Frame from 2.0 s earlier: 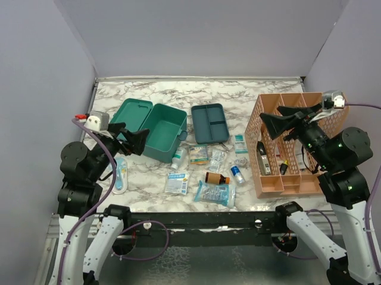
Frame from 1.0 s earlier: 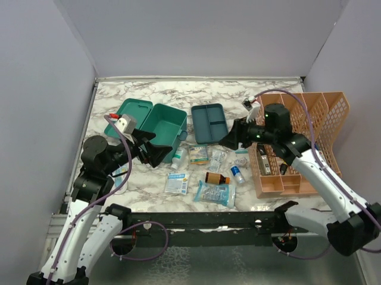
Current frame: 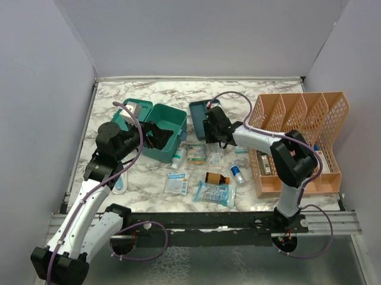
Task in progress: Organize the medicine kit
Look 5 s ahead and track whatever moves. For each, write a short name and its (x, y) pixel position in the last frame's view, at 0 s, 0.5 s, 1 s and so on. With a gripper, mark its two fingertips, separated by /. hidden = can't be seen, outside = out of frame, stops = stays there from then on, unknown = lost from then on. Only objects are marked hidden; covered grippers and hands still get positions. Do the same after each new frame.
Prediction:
dark teal divided tray: (208, 119) (206, 114) (206, 112) (204, 109) stops
brown bottle with orange cap: (217, 179) (217, 179) (217, 179) (217, 179) (217, 179) (217, 179) (217, 179) (217, 179) (217, 178) (210, 165) (198, 143)
robot's left gripper: (155, 124)/(173, 131) (156, 124)/(174, 129) (158, 122)/(175, 128) (157, 123)/(175, 128) (157, 124)/(175, 126) (162, 128)/(178, 130) (197, 150)/(207, 161) (209, 160)/(215, 176) (220, 164)/(223, 179) (216, 175)/(217, 185) (214, 166)/(215, 175)
robot's right gripper: (207, 138)/(214, 137) (202, 135)/(212, 133) (199, 134)/(213, 131) (199, 127)/(210, 125) (207, 139)/(219, 137) (211, 159)/(220, 156) (220, 158)/(230, 158) (234, 155)/(242, 158) (238, 157)/(246, 161) stops

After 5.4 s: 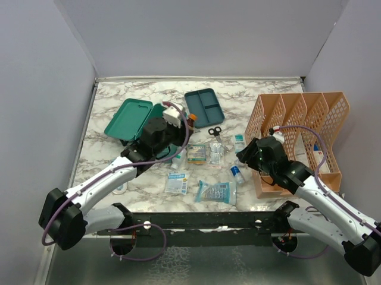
brown bottle with orange cap: (188, 125) hidden hidden hidden hidden hidden (171, 128) stops
white bottle with green label: (179, 158) (179, 158) (179, 158) (179, 158) (179, 158) (179, 158) (179, 158) (179, 158) (179, 158) (179, 158) (188, 162)
robot's left gripper: (184, 126)/(192, 130) (160, 123)/(166, 116) (167, 120)/(171, 112) (170, 124)/(175, 114) (170, 122)/(176, 112) (162, 120)/(171, 113) (154, 111)/(172, 106) (146, 119)/(168, 123) (145, 118)/(166, 123) (145, 118)/(167, 122) (147, 117)/(169, 122)
robot's right gripper: (239, 154)/(247, 158) (232, 154)/(240, 158) (230, 154)/(238, 158) (229, 152)/(237, 156) (228, 152)/(236, 156) (223, 152)/(231, 155) (201, 155)/(210, 158) (185, 152)/(192, 156) (178, 151)/(186, 156) (179, 153)/(186, 157) (187, 156)/(192, 160)

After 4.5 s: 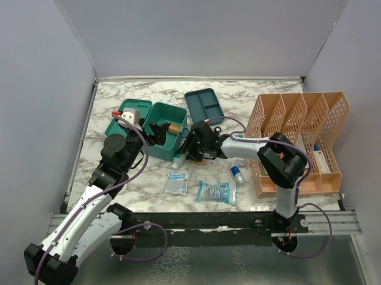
white bottle with green label: (179, 158) (188, 162) (186, 130) (181, 113) (178, 112) (188, 124) (194, 133) (194, 139) (193, 136) (191, 113) (189, 105)
robot's left gripper: (145, 118)/(167, 122) (148, 117)/(169, 122) (162, 120)/(178, 123) (172, 116)/(185, 119) (177, 113)/(183, 114) (183, 124)/(190, 128) (192, 131)/(196, 138) (195, 135)/(196, 144) (194, 129)/(196, 140) (187, 110)/(190, 105) (190, 110)/(191, 98)
robot's right gripper: (179, 153)/(186, 157) (187, 156)/(192, 160) (191, 129)/(194, 133) (185, 107)/(187, 112) (182, 108)/(184, 115) (197, 110)/(204, 118) (203, 137)/(205, 139) (207, 137)/(205, 138) (204, 135)/(202, 136) (198, 113)/(199, 114) (192, 106)/(195, 105)

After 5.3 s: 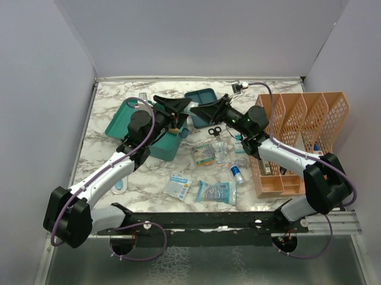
white bottle with green label: (188, 107) (184, 113) (177, 121) (168, 129) (167, 128) (166, 131) (168, 133) hidden (169, 132) stops
robot's left gripper: (190, 108)/(190, 98) (188, 110)/(189, 102) (175, 122)/(180, 115) (164, 128)/(171, 123) (164, 121)/(171, 115) (161, 134)/(168, 127) (168, 138)/(175, 130) (168, 139)/(177, 129) (163, 135)/(175, 124) (158, 127)/(167, 121) (161, 130)/(168, 125)
robot's right gripper: (191, 109)/(194, 107) (190, 116)/(194, 113) (204, 122)/(209, 120) (204, 131)/(211, 131) (202, 124)/(212, 121) (202, 121)/(213, 118) (202, 124)/(212, 121) stops

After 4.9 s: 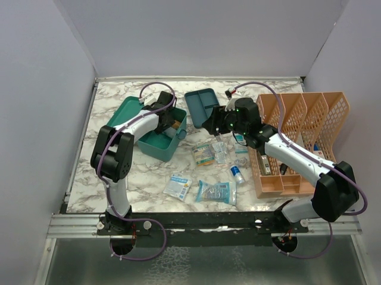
small white roll with blue label: (238, 175) (238, 175) (238, 175) (238, 175) (238, 175) (238, 175) (236, 175) (221, 165) (200, 150) (191, 144) (189, 140)
light blue plastic pouch: (216, 192) (216, 192) (216, 192) (216, 192) (216, 192) (216, 192) (216, 192) (211, 193) (207, 194) stops
robot's left gripper: (161, 130)/(168, 125) (164, 131)/(170, 127) (165, 134)/(172, 127) (160, 128)/(172, 119) (152, 112)/(168, 104) (156, 104)/(173, 104) (162, 108)/(178, 109) (168, 121)/(182, 122) (175, 138)/(187, 139) (182, 138)/(190, 140) (185, 138)/(191, 141)
robot's right gripper: (203, 125)/(213, 123) (203, 125)/(213, 123) (203, 126)/(214, 124) (210, 125)/(221, 124) (225, 138)/(237, 137) (234, 172)/(243, 171) (234, 172)/(237, 172) (220, 160)/(222, 160) (200, 146)/(202, 147) (192, 142)/(193, 142) (191, 138)/(191, 139)

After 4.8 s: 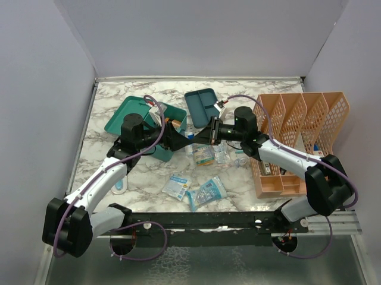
small white roll with blue label: (190, 142) (188, 136) (179, 124) hidden hidden hidden (157, 127) (157, 127) (157, 127) (157, 127) hidden
robot's left gripper: (185, 137)/(192, 141) (186, 140)/(189, 142) (176, 129)/(179, 131) (158, 122)/(162, 123) (157, 117)/(161, 118) (154, 123)/(157, 124) (152, 121)/(160, 124) (157, 119)/(159, 120) (160, 122)/(161, 122) (159, 117)/(164, 118) (159, 121)/(171, 125)
robot's right gripper: (191, 140)/(192, 141) (190, 136)/(190, 136) (189, 133)/(194, 135) (196, 132)/(202, 133) (195, 134)/(202, 135) (195, 135)/(202, 136) (196, 136)/(202, 137) (196, 135)/(203, 137) (198, 137)/(204, 139) (202, 141)/(210, 141) (211, 152)/(220, 151)

